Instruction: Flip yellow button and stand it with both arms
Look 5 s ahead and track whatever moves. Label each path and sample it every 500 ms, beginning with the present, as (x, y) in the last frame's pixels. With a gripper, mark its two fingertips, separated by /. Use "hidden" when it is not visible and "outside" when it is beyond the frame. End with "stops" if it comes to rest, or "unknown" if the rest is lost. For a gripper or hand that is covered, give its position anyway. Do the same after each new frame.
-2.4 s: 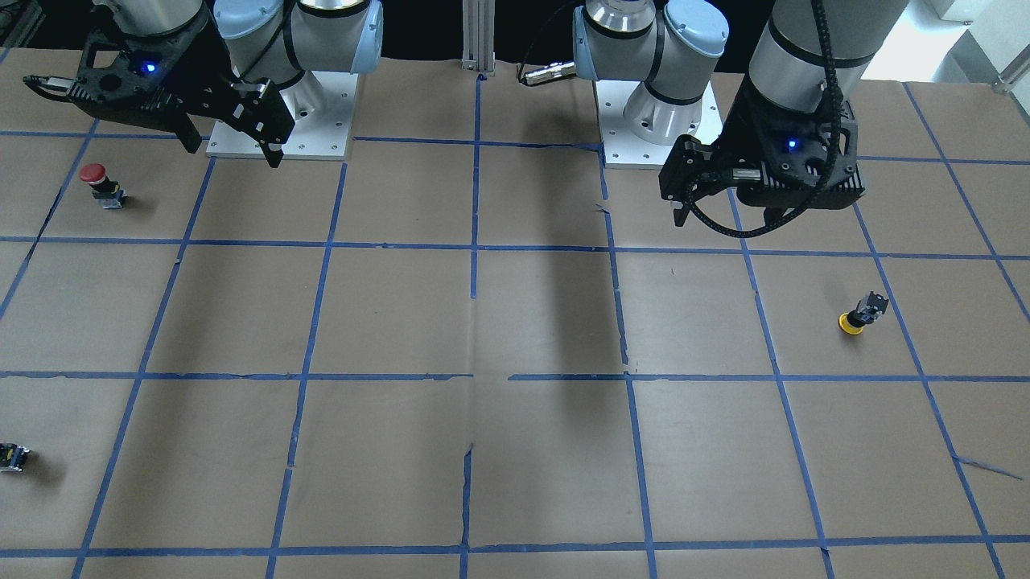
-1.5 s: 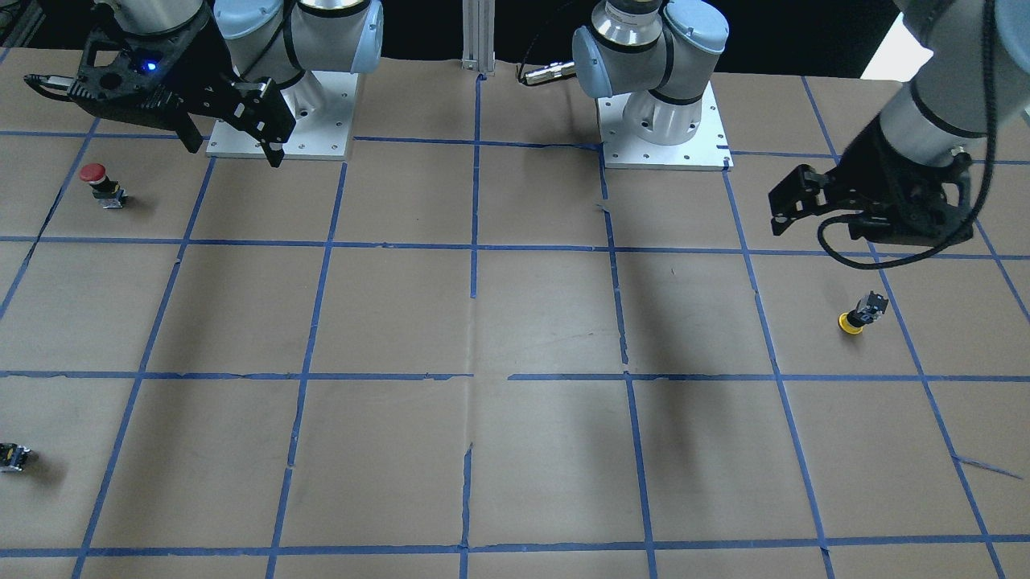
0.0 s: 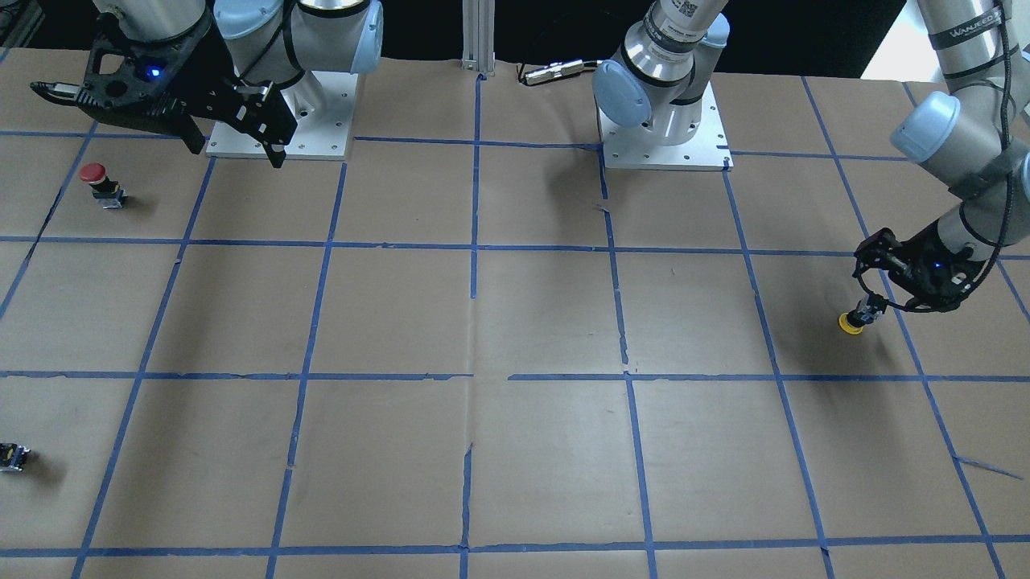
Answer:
yellow push button: (863, 314) (863, 314) (861, 314) (859, 314) (816, 304) (697, 277) (579, 242) (471, 139) (406, 76) (399, 64) (392, 53)
robot's left gripper: (902, 306)/(855, 275) (898, 313)/(858, 284) (890, 316)/(857, 292) (881, 312)/(863, 299) (860, 309)/(842, 295) (759, 305)/(738, 289) (607, 234)/(588, 213) (478, 131)/(462, 101) (436, 75)/(425, 40) (428, 62)/(420, 25) (427, 60)/(420, 23)
robot's right gripper: (278, 162)/(204, 150) (277, 163)/(203, 150) (277, 165)/(204, 152) (276, 166)/(202, 153) (276, 166)/(202, 153) (286, 177)/(218, 159) (331, 192)/(291, 157) (339, 165)/(325, 117) (350, 155)/(351, 98) (353, 134)/(360, 73) (358, 106)/(364, 46)

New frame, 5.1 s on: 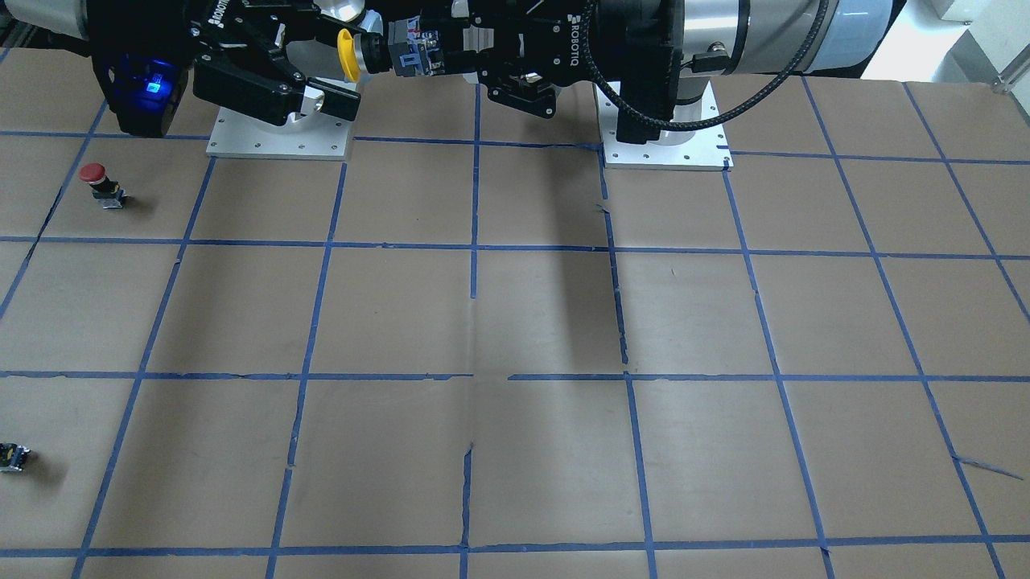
yellow push button: (391, 51) (391, 51) (391, 51) (380, 58) (323, 93) (266, 127) (207, 164) (122, 222) (59, 254) (38, 270) (40, 284)
robot's left gripper: (427, 60)/(420, 23) (428, 63)/(420, 25) (428, 65)/(420, 28) (428, 65)/(420, 28) (450, 89)/outside (479, 179)/(440, 106) (525, 257)/(467, 215) (656, 282)/(584, 266) (738, 219)/(659, 206) (744, 199)/(665, 185) (750, 204)/(671, 192)
robot's right gripper: (358, 105)/(364, 45) (363, 98)/(368, 43) (371, 83)/(375, 40) (377, 78)/(379, 51) (360, 86)/(363, 59) (291, 133)/(289, 113) (201, 173)/(183, 166) (130, 225)/(100, 232) (77, 258)/(45, 269) (31, 287)/outside (38, 311)/(7, 310)

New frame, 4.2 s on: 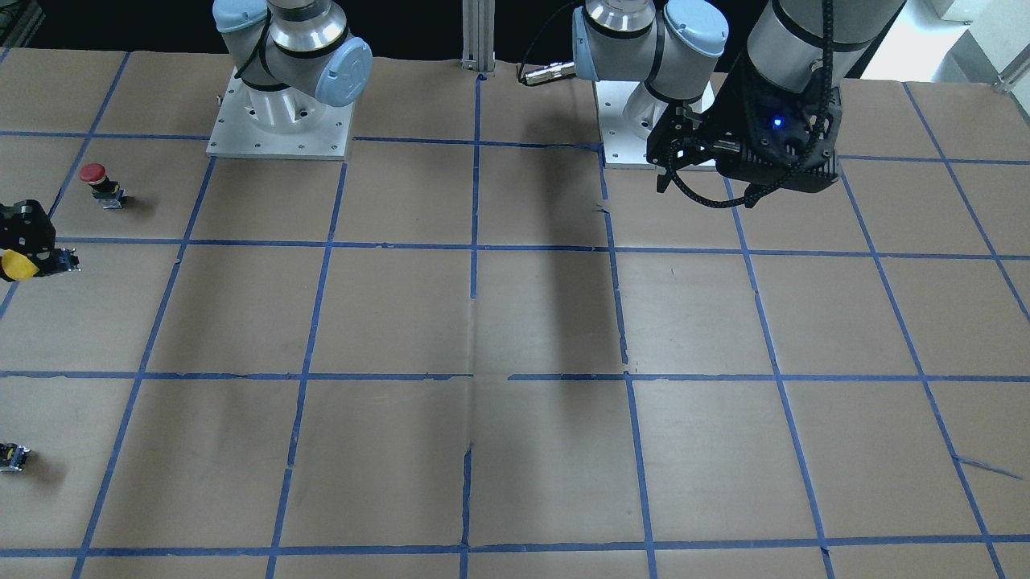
yellow push button: (37, 262) (39, 276) (41, 290) (43, 304) (49, 305) (54, 304) stops
robot's left gripper: (743, 203)/(664, 189) (746, 199)/(668, 186) (752, 207)/(673, 195) (754, 208)/(674, 197) (757, 210)/(677, 200) (758, 210)/(678, 199) (760, 208)/(679, 198) (763, 208)/(682, 198) (766, 209)/(685, 199) (783, 209)/(702, 201) (786, 208)/(705, 200)
robot's right gripper: (54, 267)/(21, 274) (27, 301)/outside (44, 313)/(13, 311) (50, 312)/(21, 309) (56, 312)/(29, 310) (65, 313)/(34, 311) (75, 305)/(12, 300) (38, 267)/outside (12, 220)/outside (178, 179)/(95, 166) (276, 168)/(197, 160)

